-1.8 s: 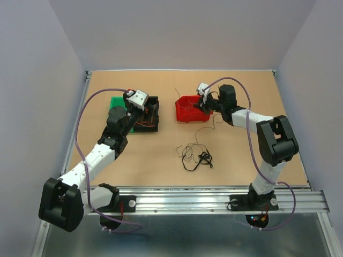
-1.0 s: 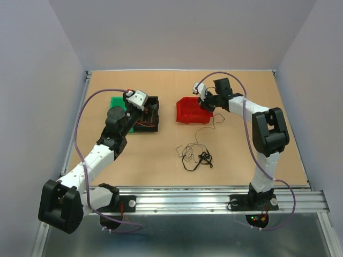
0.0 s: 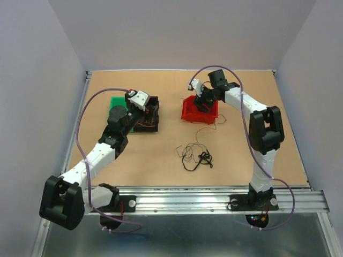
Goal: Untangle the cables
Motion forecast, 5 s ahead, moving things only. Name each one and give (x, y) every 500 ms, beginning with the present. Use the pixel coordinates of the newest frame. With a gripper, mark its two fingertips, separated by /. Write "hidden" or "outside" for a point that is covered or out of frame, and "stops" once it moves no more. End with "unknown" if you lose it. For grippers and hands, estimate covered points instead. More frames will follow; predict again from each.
thick black cable: (199, 160) (199, 160) (199, 160) (199, 160) (199, 160) (199, 160) (196, 160) (194, 159) (191, 157) (184, 144) (180, 144)
thin grey wire: (189, 152) (189, 152) (189, 152) (189, 152) (189, 152) (189, 152) (187, 149) (183, 148) (183, 144) (177, 98) (174, 90)
robot's left gripper: (143, 97)/(157, 106) (143, 97)/(157, 106) (146, 98)/(161, 109) (171, 114)/(180, 131) (179, 129)/(183, 145) (178, 129)/(182, 145) (177, 127)/(182, 143) (175, 120)/(181, 136) (176, 125)/(180, 142) (174, 126)/(178, 144) (172, 121)/(178, 139)
robot's right gripper: (198, 111)/(202, 102) (194, 106)/(200, 95) (194, 110)/(208, 105) (208, 137)/(220, 136) (203, 143)/(210, 142) (198, 151)/(203, 150) (191, 147)/(191, 147) (189, 143)/(189, 143) (191, 139)/(191, 139) (189, 89)/(189, 89) (178, 81)/(178, 81)

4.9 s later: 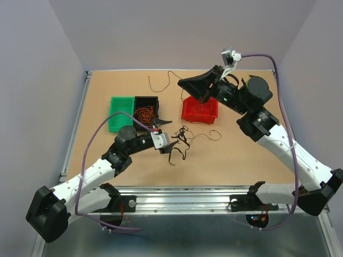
thin grey wire: (173, 92) (183, 74) (192, 56) (200, 45) (193, 60) (177, 76) (207, 89) (201, 98) (200, 101) (199, 105) (198, 106)
thin dark brown wire: (199, 135) (201, 133) (202, 131) stops
robot's left gripper: (172, 122)/(178, 140) (180, 116)/(186, 131) (187, 118)/(190, 125) (187, 128)/(189, 134) (167, 106)/(173, 113) (146, 97)/(155, 101) (145, 97)/(154, 100) (146, 98)/(155, 101) (149, 99)/(157, 103) (149, 99)/(158, 103) (154, 102)/(161, 107)
robot's right gripper: (179, 80)/(179, 80) (178, 79)/(178, 79) (177, 76)/(177, 76) (240, 21)/(240, 21) (191, 45)/(191, 45) (184, 61)/(184, 61) (202, 81)/(202, 81) (203, 87)/(203, 87) (203, 98)/(203, 98) (199, 110)/(199, 110) (197, 109)/(197, 109)

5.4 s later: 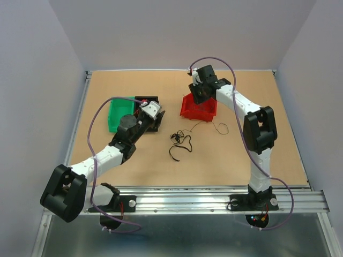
thick black cable: (180, 145) (180, 145) (180, 145) (180, 145) (180, 144) (180, 141) (179, 140) (174, 136) (160, 140) (152, 146) (153, 145)
thin dark brown wire: (203, 129) (203, 129) (201, 129) (200, 128) (193, 128) (182, 128) (175, 127) (156, 118) (140, 116) (141, 123) (143, 125)
robot's left gripper: (155, 103)/(165, 110) (170, 110)/(178, 120) (189, 123)/(192, 132) (188, 129)/(188, 129) (186, 122)/(186, 122) (184, 120)/(184, 120) (183, 120)/(183, 120) (156, 103)/(156, 103) (139, 98)/(139, 98) (148, 103)/(148, 103) (149, 105)/(149, 105)
robot's right gripper: (195, 102)/(198, 100) (199, 103)/(213, 101) (215, 126)/(229, 128) (222, 126)/(236, 128) (218, 130)/(231, 131) (201, 138)/(210, 134) (177, 146)/(184, 139) (174, 137)/(181, 134) (176, 132)/(182, 129) (161, 152)/(169, 140) (146, 145)/(156, 133)

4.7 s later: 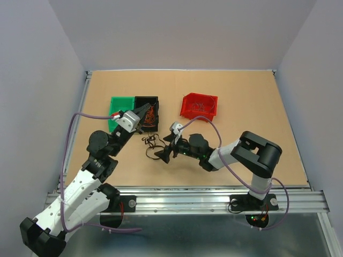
thick black cable: (153, 145) (153, 146) (154, 147) (158, 147) (172, 146) (172, 148) (174, 149) stops
thin dark brown wire: (143, 124) (141, 124) (122, 103) (117, 103) (130, 128) (119, 128) (115, 124) (113, 124) (116, 121) (117, 107) (119, 102)
robot's left gripper: (149, 104)/(149, 104) (148, 106)/(148, 106) (119, 74)/(119, 74) (103, 70)/(103, 70) (128, 99)/(128, 99) (116, 98)/(116, 98) (118, 100)/(118, 100) (116, 98)/(116, 98) (120, 102)/(120, 102) (120, 84)/(120, 84) (124, 84)/(124, 84)
robot's right gripper: (154, 151)/(163, 138) (145, 144)/(154, 134) (150, 142)/(150, 142) (159, 141)/(159, 141) (174, 139)/(174, 139) (177, 143)/(190, 133) (177, 143)/(192, 132) (177, 144)/(191, 133) (177, 145)/(191, 134) (176, 147)/(190, 136) (176, 148)/(190, 137)

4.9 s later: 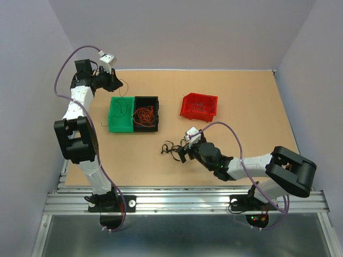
thin dark brown wire: (118, 104) (121, 98) (124, 98) (123, 108) (120, 112) (120, 113) (120, 114) (120, 114) (120, 114) (121, 114) (123, 112)
robot's left gripper: (123, 84)/(123, 84) (124, 85)/(124, 85) (122, 75)/(122, 75) (123, 95)/(123, 95) (116, 101)/(116, 101) (125, 114)/(125, 114) (121, 114)/(122, 115) (119, 105)/(123, 107) (119, 101)/(121, 102) (125, 106)/(125, 106) (124, 108)/(126, 109)

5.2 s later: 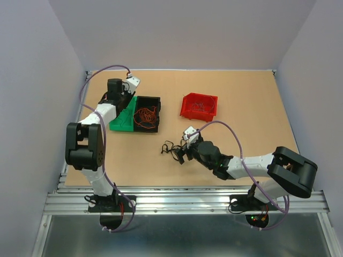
thick black cable: (175, 149) (175, 149) (175, 149) (175, 149) (175, 149) (175, 149) (174, 150) (166, 133) (149, 109) (132, 101) (128, 105)
robot's left gripper: (120, 97)/(126, 101) (116, 92)/(125, 98) (116, 97)/(126, 103) (142, 103)/(153, 117) (168, 130)/(173, 147) (172, 141)/(175, 157) (176, 146)/(176, 148) (168, 133)/(168, 133) (133, 93)/(133, 93) (130, 100)/(130, 100) (126, 111)/(126, 111)
robot's right gripper: (173, 150)/(186, 138) (171, 149)/(184, 137) (172, 150)/(185, 139) (176, 143)/(192, 135) (211, 129)/(228, 131) (215, 131)/(232, 133) (214, 131)/(231, 133) (214, 132)/(231, 134) (212, 133)/(229, 135) (211, 134)/(228, 135) (209, 134)/(226, 135)

